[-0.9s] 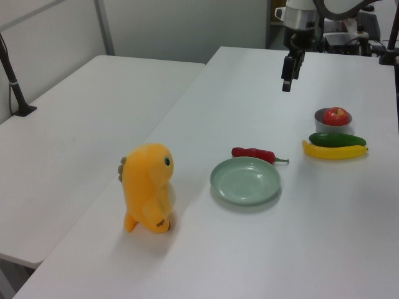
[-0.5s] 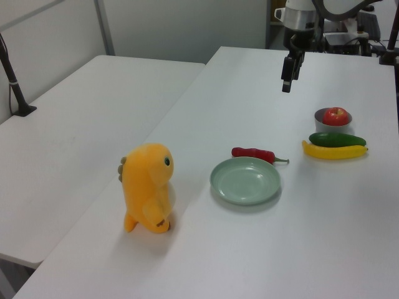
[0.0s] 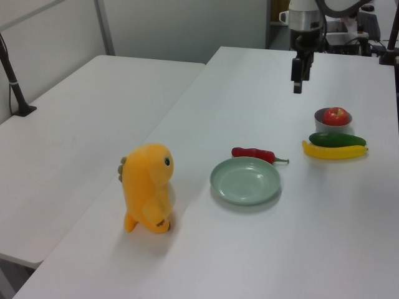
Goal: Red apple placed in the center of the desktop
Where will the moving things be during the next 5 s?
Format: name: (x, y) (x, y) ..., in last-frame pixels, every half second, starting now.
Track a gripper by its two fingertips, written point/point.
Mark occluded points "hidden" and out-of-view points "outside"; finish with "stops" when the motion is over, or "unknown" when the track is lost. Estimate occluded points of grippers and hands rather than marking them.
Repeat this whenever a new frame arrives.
red apple: (335, 118) (335, 118) (335, 118) (335, 118) (335, 118) (335, 118) (335, 118) (330, 102) (305, 94) (277, 101) (269, 113)
gripper: (305, 82)/(298, 94) (322, 79)/(318, 92) (336, 92)/(331, 105) (337, 102)/(333, 116) (337, 106)/(334, 120) (337, 112)/(334, 123) (336, 112)/(334, 123) (331, 97)/(330, 107) (307, 79)/(302, 87) (282, 95)/(274, 102) (273, 108)/(264, 116)

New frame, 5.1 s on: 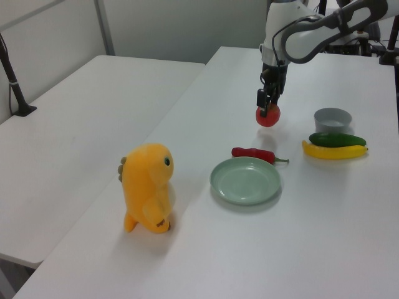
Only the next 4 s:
red apple: (267, 115) (263, 122) stops
gripper: (273, 110)/(264, 118) (273, 112)/(262, 123) (269, 105)/(257, 116) (275, 83)/(262, 93) (290, 69)/(278, 79) (294, 82)/(285, 94) (299, 76)/(291, 89) (301, 76)/(293, 89) (303, 76)/(295, 89)

